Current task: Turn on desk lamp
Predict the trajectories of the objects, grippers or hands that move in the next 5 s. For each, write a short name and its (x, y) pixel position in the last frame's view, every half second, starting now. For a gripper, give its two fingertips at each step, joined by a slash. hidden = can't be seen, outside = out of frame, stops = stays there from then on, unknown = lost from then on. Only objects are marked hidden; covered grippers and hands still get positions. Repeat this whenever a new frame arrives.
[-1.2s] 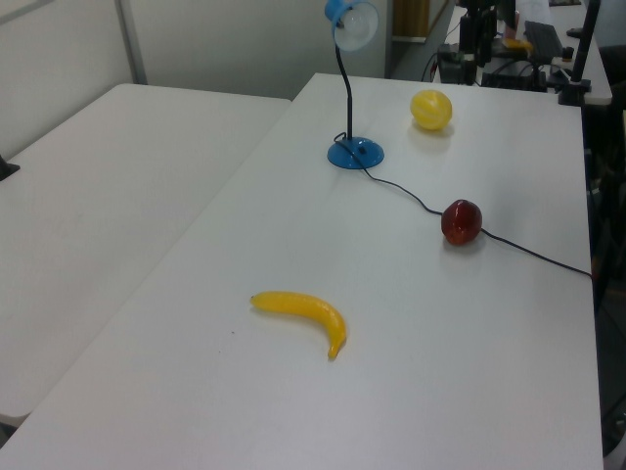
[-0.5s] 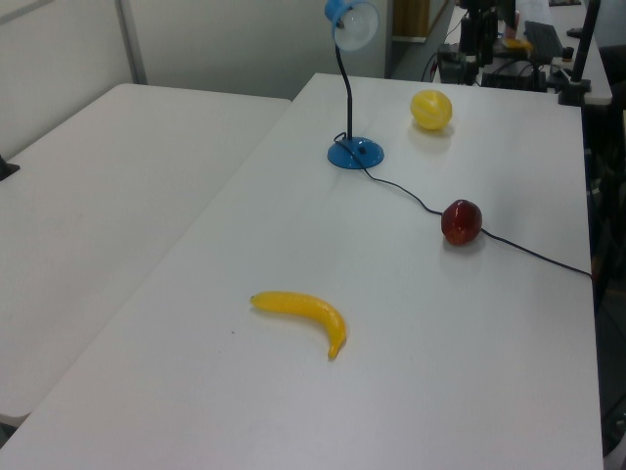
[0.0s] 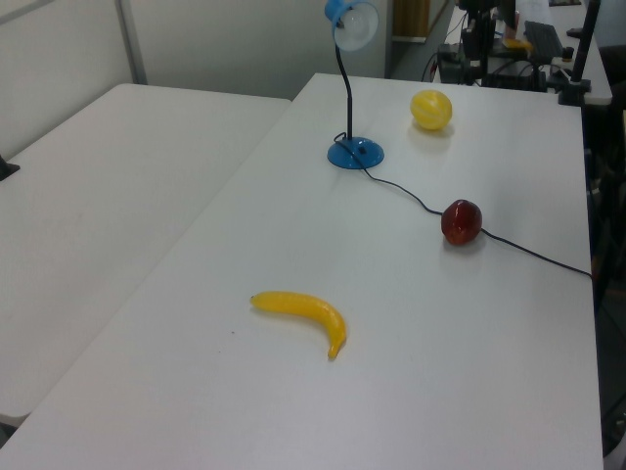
gripper: (482, 75)/(477, 78) (463, 77)/(463, 77) (422, 92)/(421, 92) (393, 108)/(393, 108) (380, 118)/(380, 118) (378, 138)/(378, 138) (367, 145)/(367, 145) (363, 147)/(363, 147) (360, 146)/(360, 146) (359, 146)/(359, 146) (362, 127)/(362, 127)

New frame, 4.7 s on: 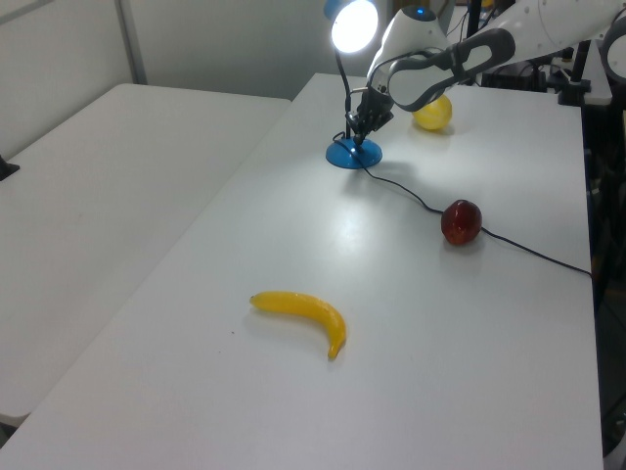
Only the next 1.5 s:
gripper: (358, 143)/(357, 143) (376, 118)/(376, 118) (424, 112)/(424, 112) (468, 91)/(458, 97)

